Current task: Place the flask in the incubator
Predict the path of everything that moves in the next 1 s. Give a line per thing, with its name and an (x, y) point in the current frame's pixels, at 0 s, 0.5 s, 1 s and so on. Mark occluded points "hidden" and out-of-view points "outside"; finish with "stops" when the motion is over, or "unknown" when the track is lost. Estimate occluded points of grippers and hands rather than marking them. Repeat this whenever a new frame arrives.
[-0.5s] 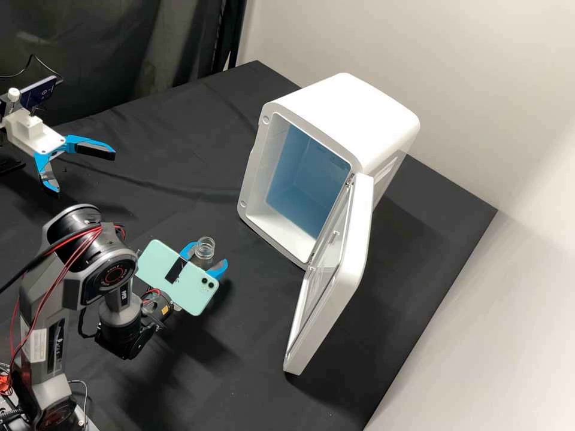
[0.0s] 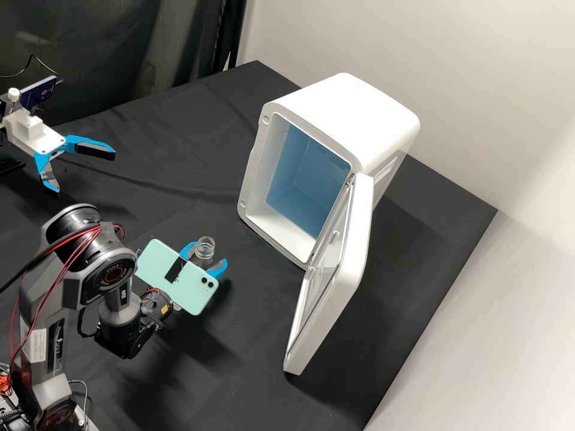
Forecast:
clear glass flask: (204, 260) (216, 260) (227, 260)
robot's right gripper: (210, 274) (224, 271) (236, 268)

